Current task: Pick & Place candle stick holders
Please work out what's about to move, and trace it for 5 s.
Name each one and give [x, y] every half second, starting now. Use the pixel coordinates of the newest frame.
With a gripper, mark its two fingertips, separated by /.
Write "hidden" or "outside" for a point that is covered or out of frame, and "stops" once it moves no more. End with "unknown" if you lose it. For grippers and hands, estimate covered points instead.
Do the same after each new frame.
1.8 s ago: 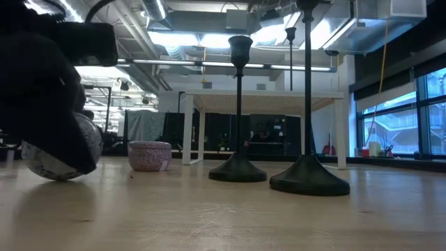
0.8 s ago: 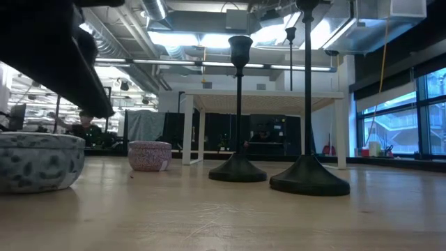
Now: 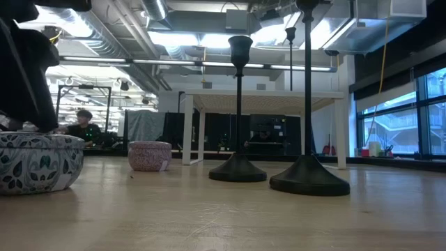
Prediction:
white round tin with dark leaf pattern: [35, 163] [36, 163] [38, 146] [17, 148] [10, 161] [11, 160] [13, 158] [18, 162] [46, 137] [120, 77] [195, 54]
robot's left gripper: [53, 126]/[31, 117] [54, 134]/[35, 128] [54, 144]/[37, 144] [63, 133]/[45, 132] [49, 124]/[29, 122] [35, 129]/[10, 124] [12, 159]/outside [28, 166]/outside [36, 163]/[14, 179] [140, 75]/[142, 74] [195, 66]/[204, 55]

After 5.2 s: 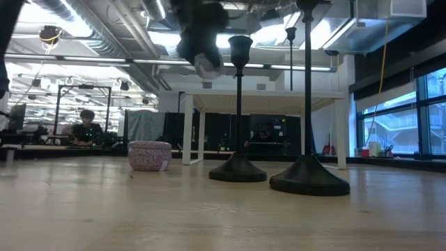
white round tin with dark leaf pattern: [208, 66] [214, 75] [214, 76] [215, 79] [215, 82] stops
robot's left gripper: [208, 76]/[216, 67] [213, 82]/[220, 78] [212, 83]/[219, 79] [213, 87]/[218, 84] [214, 91]/[219, 88] [212, 91]/[217, 89] [211, 91]/[216, 89] [212, 90]/[216, 89] [211, 89]/[217, 90] [211, 88]/[216, 88] [219, 55]/[226, 47]

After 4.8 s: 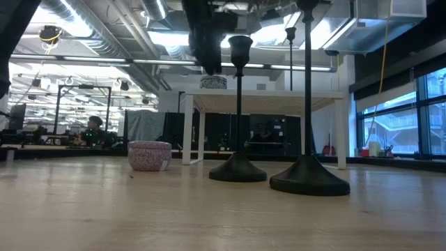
robot's left gripper: [211, 75]/[217, 73] [227, 16]/outside outside outside outside outside [143, 4]/outside [158, 30]/[142, 2] [165, 19]/outside outside outside
robot's right gripper: outside outside outside outside outside outside outside outside outside outside [307, 11]/[306, 25]

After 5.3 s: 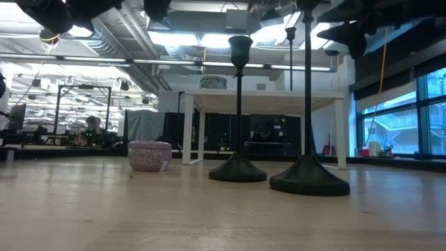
tall black candlestick holder: [309, 92] [309, 92] [309, 92] [309, 92] [309, 92] [309, 92] [309, 92] [309, 92] [309, 92] [311, 90] [312, 68]
robot's left gripper: outside [190, 7]/outside outside outside outside outside stops
robot's right gripper: [316, 21]/[315, 35] outside/[316, 15] [331, 21]/[318, 40] [343, 44]/[327, 66] [340, 41]/[319, 67] [327, 54]/[306, 77] [324, 38]/[302, 63] [312, 52]/[291, 74] [303, 62]/[281, 86] [296, 71]/[283, 84] [282, 47]/[281, 49]

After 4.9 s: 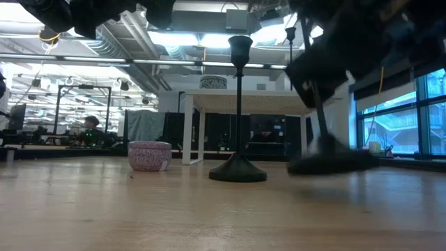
tall black candlestick holder: [316, 79] [296, 24] [269, 2] [258, 6] [260, 10] [252, 10] [243, 9] [242, 10] [240, 9] [238, 10] [236, 11]
robot's left gripper: outside outside [203, 13]/outside [223, 10]/outside [238, 2]/outside [239, 3]/outside [242, 4]/outside [247, 0]/outside outside stops
robot's right gripper: [283, 69]/[282, 71] outside outside outside outside outside outside outside outside outside outside

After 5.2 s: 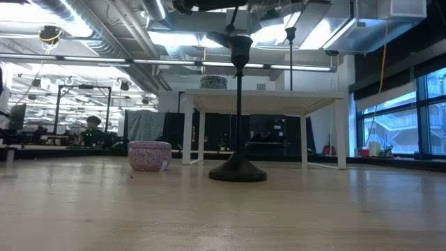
tall black candlestick holder: [235, 12] [231, 7] [242, 16] [252, 25] [263, 34] [261, 47] [254, 60] [252, 62] [252, 63] [251, 65] [251, 67]
robot's left gripper: [244, 1]/[245, 1] outside outside outside [266, 37]/[266, 37] [265, 54]/[265, 53] [257, 69]/[257, 68] [256, 71]/[256, 71] [255, 67]/[255, 67] [255, 72]/[255, 71] [255, 76]/[255, 76]

